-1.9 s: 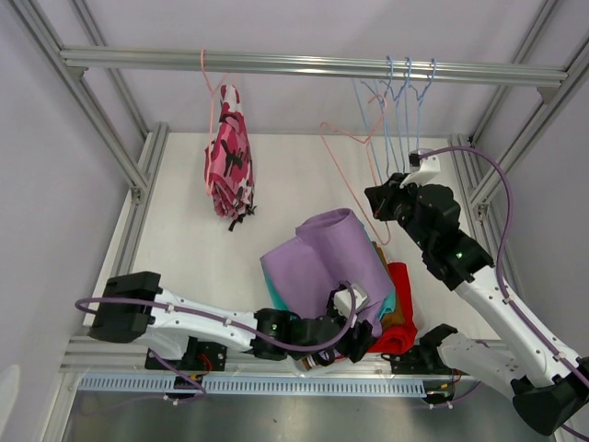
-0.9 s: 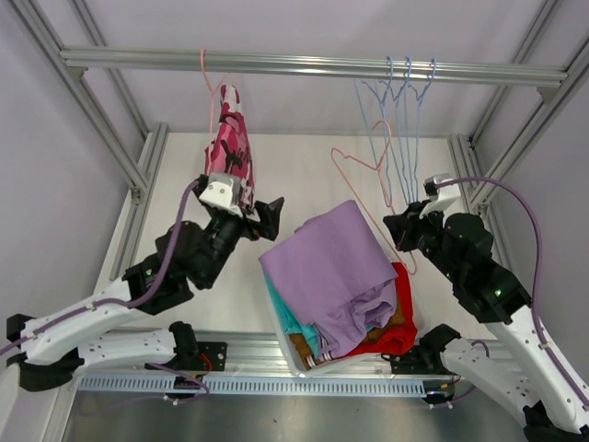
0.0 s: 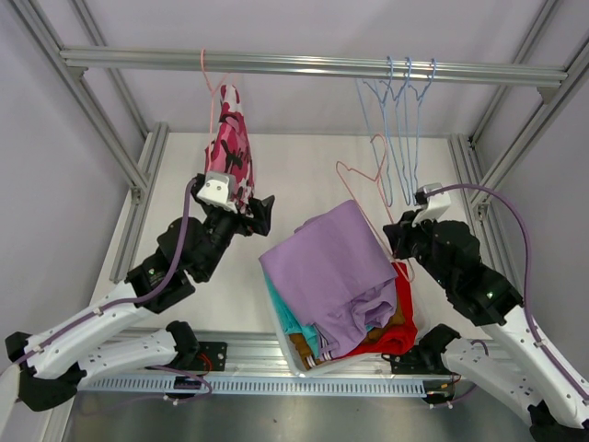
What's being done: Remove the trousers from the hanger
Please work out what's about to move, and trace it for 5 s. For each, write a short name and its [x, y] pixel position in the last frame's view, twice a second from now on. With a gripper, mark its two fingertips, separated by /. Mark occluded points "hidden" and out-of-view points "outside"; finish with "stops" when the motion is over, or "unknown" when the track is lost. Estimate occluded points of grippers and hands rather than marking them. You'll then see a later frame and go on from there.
pink wire hanger: [376, 203] [385, 204] [390, 206] [388, 207] [384, 183] [379, 158] [377, 135] [375, 126] [369, 128] stops
robot's left gripper: [234, 185]/[272, 195] [233, 184]/[271, 194] [229, 183]/[267, 192] [227, 183]/[265, 191] [222, 181]/[261, 188] [215, 179]/[253, 184] [210, 177]/[249, 181] [210, 177]/[249, 181] [211, 178]/[249, 182] [211, 179]/[249, 183] [172, 180]/[211, 174]
robot's right gripper: [385, 227]/[386, 227] [391, 229]/[392, 228] [397, 231]/[397, 231] [394, 231]/[395, 231] [386, 229]/[386, 229] [382, 187]/[382, 187] [381, 159]/[381, 159] [380, 144]/[380, 144] [362, 169]/[378, 168] [373, 171]/[398, 169] [342, 162]/[368, 154]

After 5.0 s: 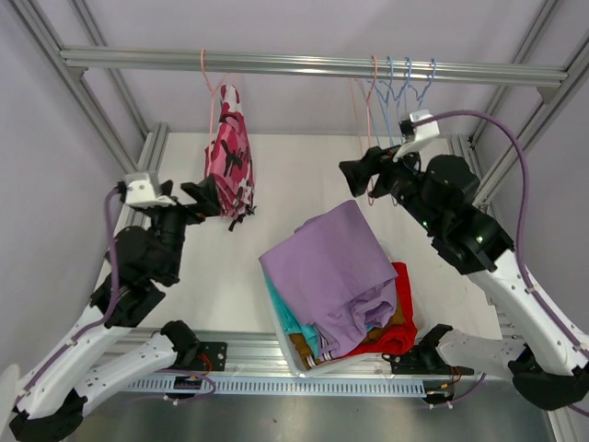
pink camouflage trousers: [230, 158] [230, 158] [230, 158] [230, 158] [230, 159] [234, 160] [237, 162] [236, 162] [242, 164] [245, 162] [247, 161]
pink wire hanger: [216, 120] [216, 120] [216, 120] [216, 120] [217, 119] [220, 116] [224, 112] [225, 111] [231, 113] [235, 112] [238, 112]
robot's left gripper: [172, 180]/[210, 174] [132, 188]/[168, 172] [129, 188]/[164, 171] [126, 189]/[160, 172] [128, 188]/[163, 172] [130, 187]/[165, 172] [131, 187]/[166, 172] [132, 186]/[167, 172] [138, 185]/[174, 171] [141, 184]/[177, 171] [143, 183]/[179, 171]
robot's right gripper: [342, 162]/[368, 154] [263, 146]/[285, 135] [220, 145]/[237, 136] [199, 154]/[215, 145] [194, 147]/[202, 142] [201, 142]/[201, 142] [203, 141]/[203, 141] [209, 140]/[209, 140] [218, 140]/[218, 140] [225, 135]/[226, 135] [226, 134]/[227, 134]

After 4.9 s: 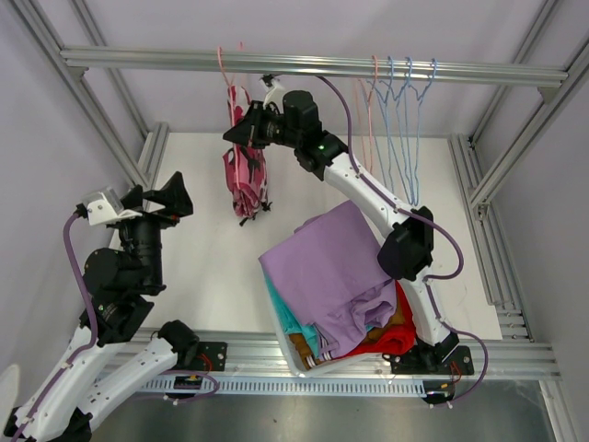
pink camouflage trousers: [246, 160] [252, 164] [251, 165] [266, 177] [286, 191] [304, 203] [313, 203] [319, 203] stops
pink wire hanger: [236, 110] [246, 116] [230, 101] [253, 114] [287, 134] [319, 152] [343, 157] [358, 161] [356, 164] [352, 169] [353, 170]
robot's left gripper: [142, 183]/[178, 171] [144, 183]/[181, 172] [145, 183]/[182, 172] [155, 182]/[192, 173] [185, 177]/[225, 180] [242, 188]/[277, 208] [284, 216]/[311, 248] [299, 221]/[325, 251] [296, 213]/[324, 240] [298, 218]/[326, 246] [312, 219]/[338, 248]
robot's right gripper: [226, 134]/[226, 134] [238, 139]/[239, 139] [233, 115]/[233, 115] [219, 131]/[219, 131] [255, 149]/[256, 149] [315, 174]/[315, 174] [348, 173]/[348, 173] [351, 177]/[351, 178] [343, 185]/[343, 185] stops

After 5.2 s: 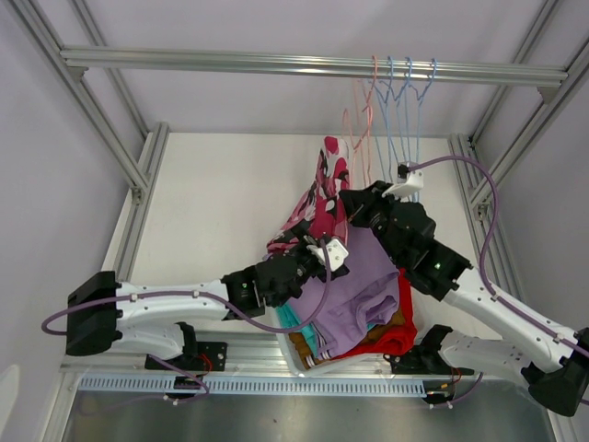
pink camouflage trousers: [318, 205] [319, 204] [320, 205] [318, 204] [319, 203] [307, 200] [286, 198] [265, 195] [257, 188] [257, 191] [259, 201]
pink wire hanger: [353, 171] [353, 173] [353, 176] [351, 177] [351, 181] [338, 180] [316, 177] [295, 174] [283, 172] [277, 181] [282, 189]
robot's left gripper: [316, 220]/[341, 248] [309, 213]/[335, 241] [309, 213]/[336, 240] [316, 220]/[333, 236] [331, 226]/[331, 226] [327, 224]/[327, 224] [307, 216]/[307, 216] [287, 215]/[287, 215] [273, 179]/[273, 179] [260, 158]/[260, 158] [274, 198]/[274, 198]
robot's right gripper: [342, 190]/[342, 190] [346, 191]/[346, 192] [345, 194]/[345, 194] [343, 195]/[343, 195] [345, 199]/[346, 199] [344, 197]/[344, 197] [336, 193]/[336, 193] [312, 197]/[312, 197] [301, 189]/[301, 189] [287, 202]/[287, 202] [289, 203]/[289, 203]

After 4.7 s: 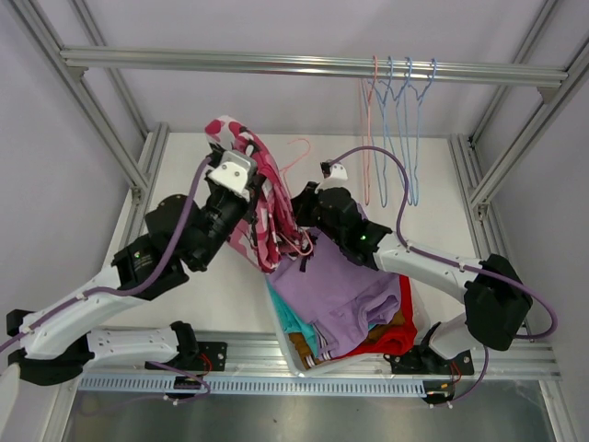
pink camouflage trousers: [258, 195] [260, 206] [263, 217] [269, 212] [276, 211] [279, 215] [279, 215] [280, 215] [282, 216] [286, 215] [289, 214]
pink wire hanger: [276, 187] [288, 191] [299, 194] [303, 186] [307, 185] [311, 190] [314, 192] [317, 196] [320, 200] [324, 200] [328, 200]
robot's left gripper: [265, 170]/[265, 170] [275, 217]/[275, 217] [266, 248]/[280, 255] [270, 256]/[287, 262] [243, 248]/[273, 249] [232, 268]/[261, 259] [249, 263]/[267, 244] [248, 261]/[259, 237] [248, 255]/[255, 228] [255, 244]/[263, 217] [267, 230]/[268, 227]
robot's right gripper: [286, 203]/[287, 203] [294, 202]/[294, 202] [305, 200]/[305, 200] [305, 190]/[306, 190] [311, 187]/[311, 187] [313, 196]/[313, 196] [315, 198]/[316, 198] [320, 203]/[320, 203] [323, 208]/[323, 208] [327, 208]/[327, 208] [328, 209]/[329, 209]

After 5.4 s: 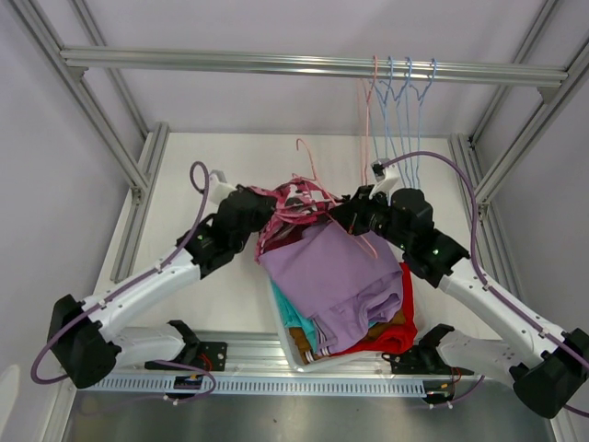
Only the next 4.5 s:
pink camouflage trousers: [290, 212] [280, 186] [266, 184] [260, 193] [289, 232] [325, 258] [336, 263] [341, 258] [346, 245] [348, 247]
pink wire hanger: [329, 199] [331, 199] [329, 178] [333, 164] [357, 176] [370, 196] [378, 204] [385, 196] [397, 183] [411, 195]
purple trousers: [337, 274] [337, 274] [337, 274] [337, 274] [337, 274] [339, 274] [342, 272] [344, 270] [349, 269] [351, 269]
robot's left gripper: [271, 202]/[274, 199] [271, 154]/[275, 152] [234, 139]/[238, 138] [229, 155]/[234, 155] [267, 202]/[272, 204] [331, 263]/[335, 266] [359, 291]/[363, 293] [369, 295]/[373, 296] [369, 298]/[373, 299] [377, 298]/[381, 298]
robot's right gripper: [330, 210]/[331, 210] [333, 210]/[333, 210] [334, 209]/[335, 209] [341, 170]/[341, 170] [366, 186]/[366, 185] [378, 206]/[379, 206] [386, 217]/[386, 217] [396, 207]/[396, 207] [406, 198]/[406, 198] [424, 203]/[424, 203]

